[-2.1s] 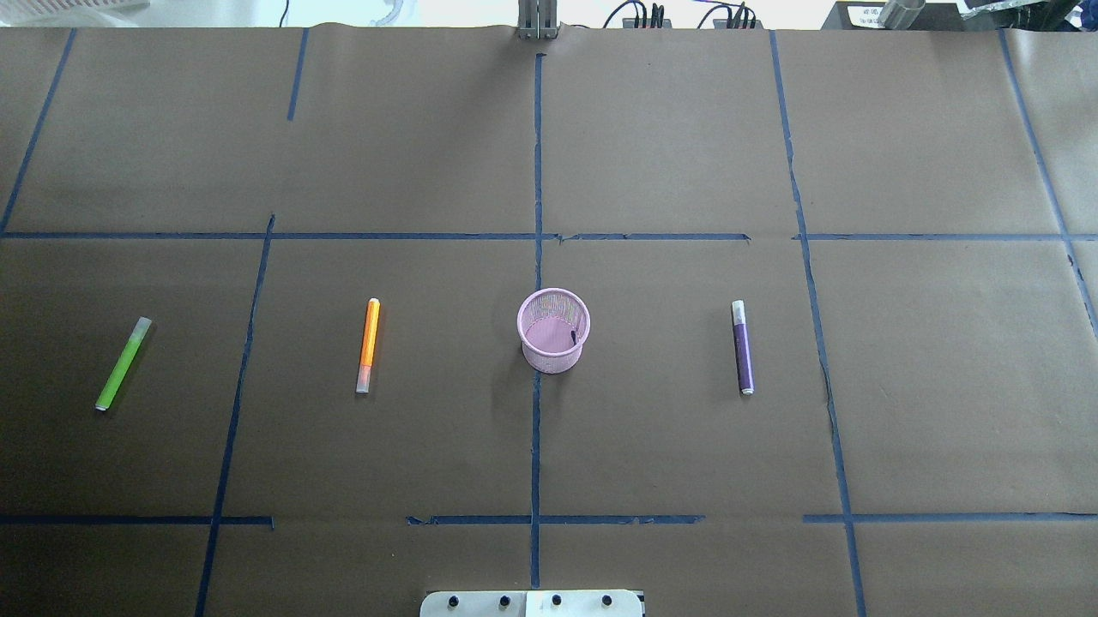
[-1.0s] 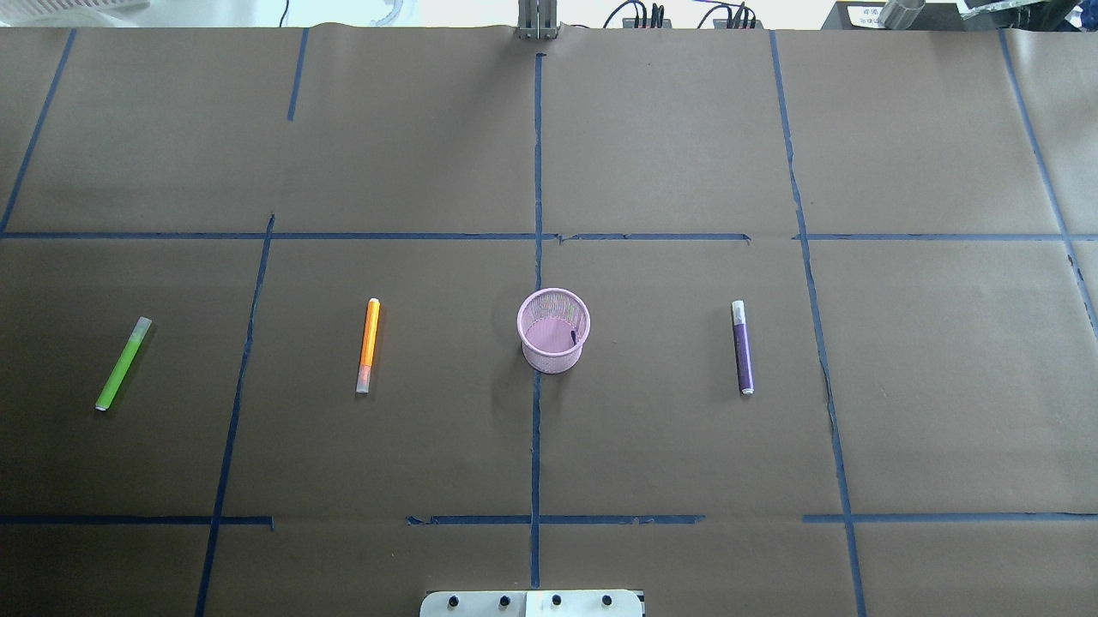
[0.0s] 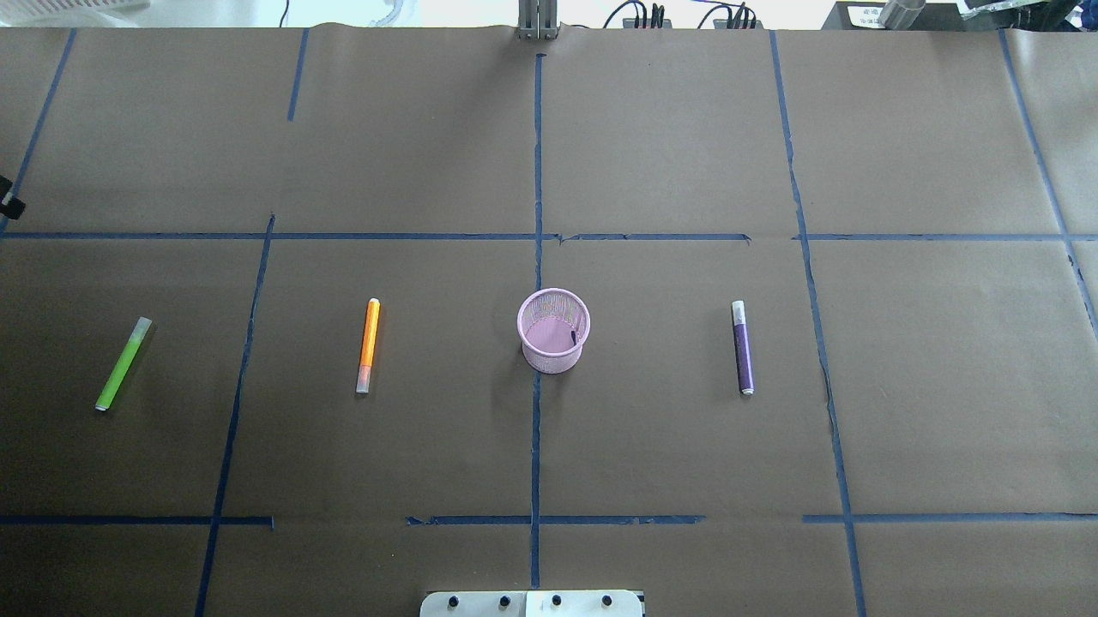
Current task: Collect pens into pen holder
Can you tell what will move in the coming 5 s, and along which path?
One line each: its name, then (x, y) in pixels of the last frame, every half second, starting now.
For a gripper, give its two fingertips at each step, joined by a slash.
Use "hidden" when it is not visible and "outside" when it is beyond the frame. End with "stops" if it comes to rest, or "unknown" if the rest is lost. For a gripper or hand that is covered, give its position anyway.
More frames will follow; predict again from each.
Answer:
robot's left gripper: outside/(16, 214) (59, 211)/(119, 226) (82, 216)/(142, 235) (98, 238)/(156, 258) (93, 261)/(146, 282) (70, 283)/(121, 303) (80, 295)/(132, 315) (95, 322)/(145, 345) (95, 337)/(144, 362) (92, 340)/(141, 365) (90, 348)/(137, 372)

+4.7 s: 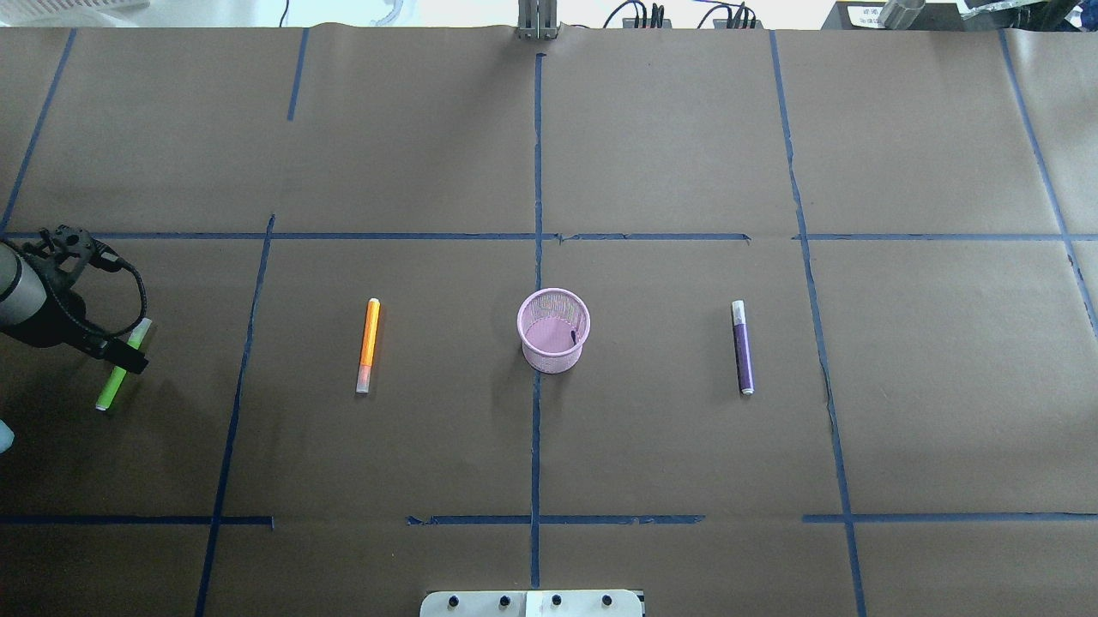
green pen: (124, 363) (124, 363) (119, 362) (118, 362) (123, 357) (140, 296) (202, 229) (273, 179) (354, 163) (461, 191) (542, 243)
robot's left gripper: (92, 343)/(140, 368) (90, 350)/(136, 374) (108, 359)/(128, 370) (114, 362)/(124, 367) (118, 359)/(127, 364) (125, 301)/(135, 306) (199, 227)/(210, 233) (267, 181)/(278, 186) (345, 164)/(357, 169) (458, 194)/(468, 198) (539, 241)/(549, 246)

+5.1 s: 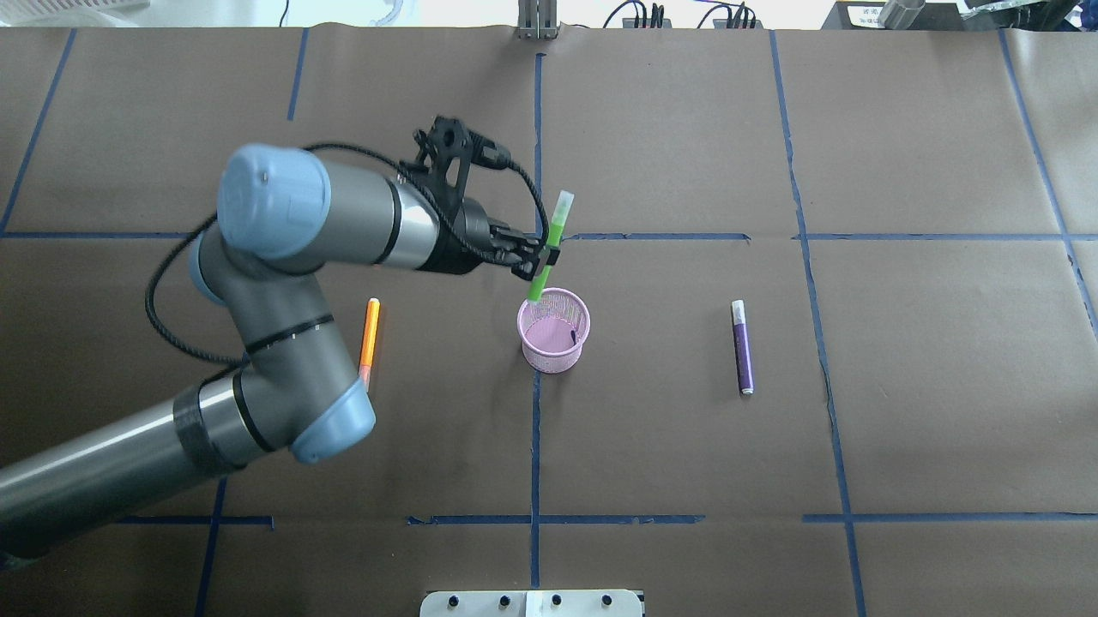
green pen: (551, 249) (555, 256) (559, 263) (560, 268) (558, 271) (560, 296) (559, 322) stops
robot's left gripper: (543, 249)/(552, 254) (551, 276)/(560, 282) (568, 261)/(576, 267) (554, 272)/(562, 278) (555, 273)/(563, 279) (557, 277)/(566, 284) (541, 268)/(582, 296) (498, 218)/(551, 240) (371, 175)/(430, 187) (302, 205)/(362, 223) (298, 208)/(359, 227)

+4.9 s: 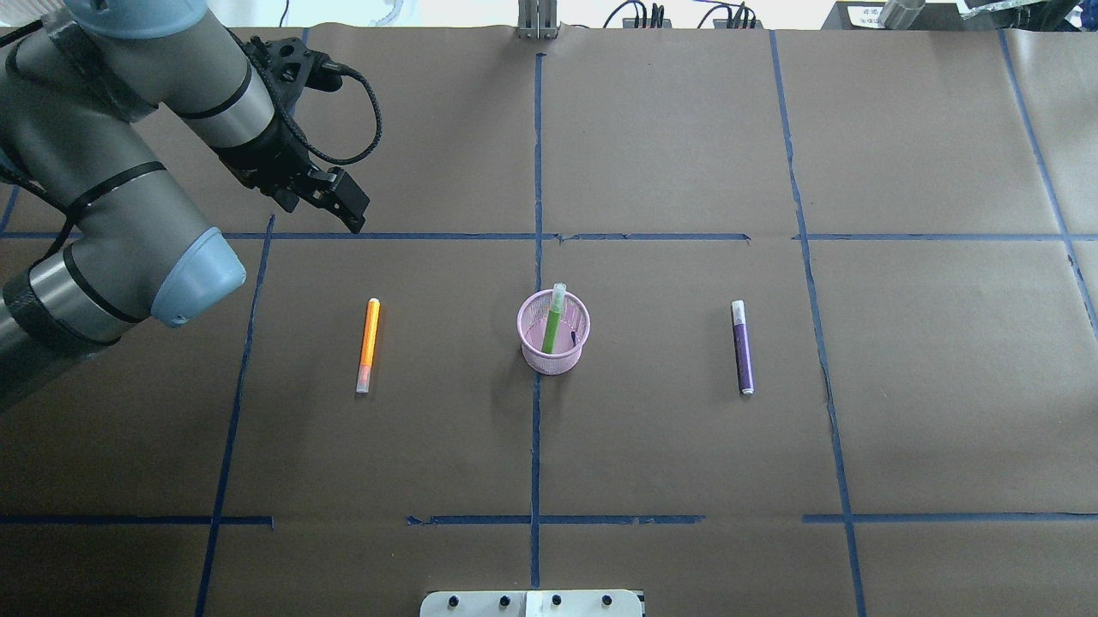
yellow pen: hidden hidden hidden hidden hidden hidden hidden (896, 187) (804, 222) (670, 273) (611, 296)
robot's left gripper: (297, 208)/(358, 227) (299, 209)/(360, 228) (299, 209)/(359, 228) (299, 209)/(360, 228) (299, 209)/(359, 228) (293, 221)/(353, 241) (309, 269)/(368, 290) (326, 302)/(385, 322) (324, 306)/(383, 322) (336, 309)/(394, 321) (341, 314)/(400, 322)
robot's right gripper: outside outside outside outside outside outside outside (971, 209)/(985, 210) (762, 235)/(777, 238) (658, 295)/(672, 296) (604, 321)/(619, 322)

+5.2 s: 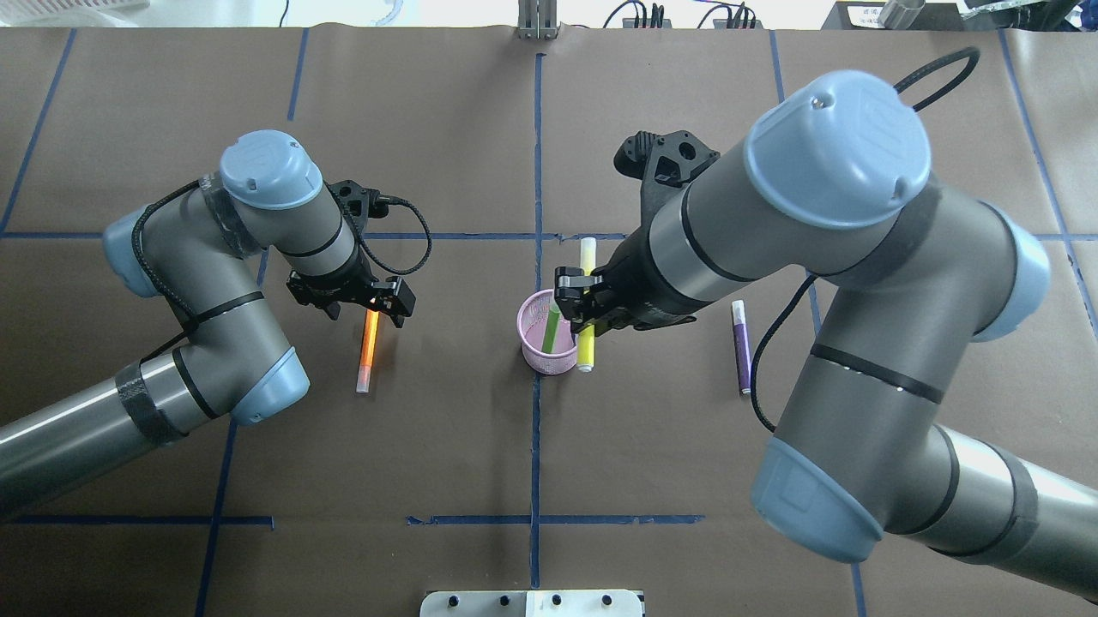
yellow pen: (587, 305) (576, 269) (567, 255) (560, 255) (554, 257) (552, 268) (549, 278) (547, 288) (547, 290) hidden hidden
robot's right gripper: (575, 326)/(591, 328) (556, 299)/(571, 301) (551, 263)/(565, 262) (550, 278)/(564, 277) (545, 274)/(559, 273) (531, 298)/(544, 296) (536, 307)/(549, 305) (540, 308)/(553, 306) (541, 311)/(554, 309) (521, 313)/(569, 306) (509, 285)/(581, 278)

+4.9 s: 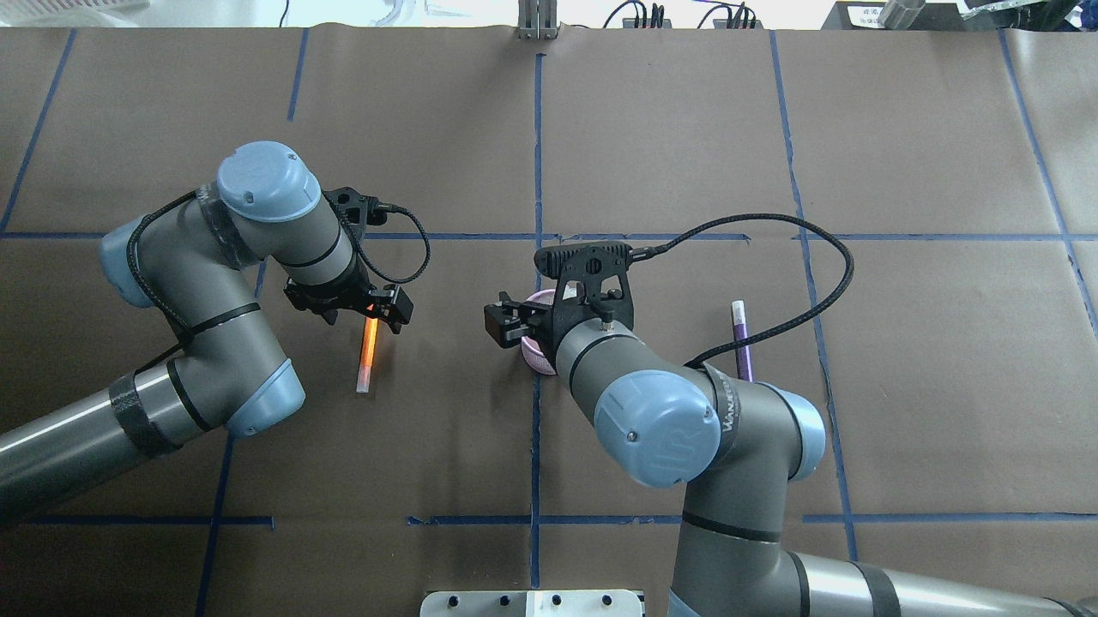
orange pen: (367, 346) (367, 346) (367, 346) (367, 346) (365, 333) (362, 319) (372, 282) (400, 215) (431, 166) (478, 174) (496, 208)
robot's left gripper: (337, 320)/(396, 328) (336, 318)/(395, 327) (335, 318)/(394, 328) (343, 324)/(389, 331) (359, 328)/(377, 331) (363, 321)/(374, 323) (363, 258)/(374, 260) (393, 190)/(405, 192) (427, 144)/(440, 144) (473, 141)/(485, 140) (486, 188)/(496, 187)
robot's right gripper: (506, 299)/(576, 290) (587, 243)/(660, 240) (694, 265)/(764, 262) (714, 276)/(783, 273) (714, 274)/(783, 271) (716, 275)/(785, 273) (723, 292)/(790, 292) (728, 308)/(793, 309) (705, 323)/(767, 325) (699, 336)/(760, 338) (706, 339)/(767, 341)

